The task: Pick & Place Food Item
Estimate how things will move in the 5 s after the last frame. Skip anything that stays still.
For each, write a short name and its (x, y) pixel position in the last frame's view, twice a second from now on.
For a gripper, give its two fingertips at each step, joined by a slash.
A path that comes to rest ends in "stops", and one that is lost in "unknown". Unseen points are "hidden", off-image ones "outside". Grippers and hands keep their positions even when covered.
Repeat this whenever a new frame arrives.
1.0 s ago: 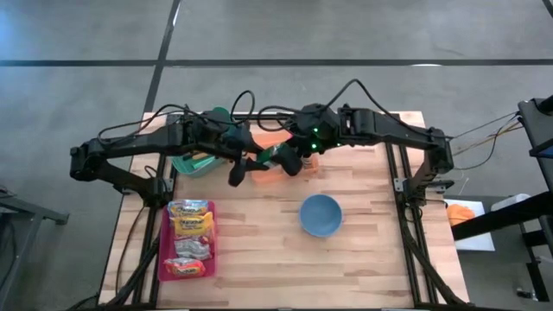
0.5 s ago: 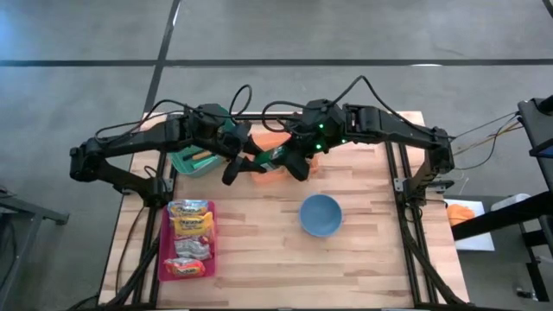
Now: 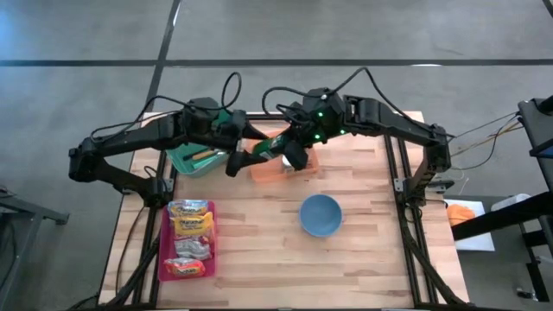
green-capped spice bottle: (272, 146) (278, 141) (285, 136) (286, 138) (285, 141) (285, 145) stops
robot's left gripper: (268, 140)/(267, 160) (250, 138)/(251, 154) (236, 139)/(236, 152) (228, 141)/(230, 154) (225, 144)/(228, 156) (229, 147)/(232, 160) (231, 146)/(234, 158) (230, 147)/(233, 159) (221, 144)/(223, 157) (213, 155)/(212, 167) (215, 165)/(214, 177)
robot's right gripper: (272, 151)/(276, 142) (271, 135)/(276, 128) (268, 136)/(275, 130) (275, 134)/(283, 128) (276, 145)/(281, 137) (279, 147)/(283, 139) (283, 151)/(286, 142) (280, 153)/(285, 139) (279, 147)/(286, 132) (288, 135)/(298, 118) (322, 150)/(334, 141)

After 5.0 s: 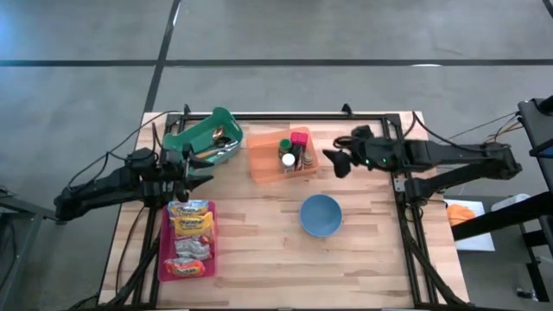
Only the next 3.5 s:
robot's right gripper: (322, 150)/(334, 141) (336, 185)/(338, 169) (359, 208)/(351, 191) (358, 212)/(351, 193) stops

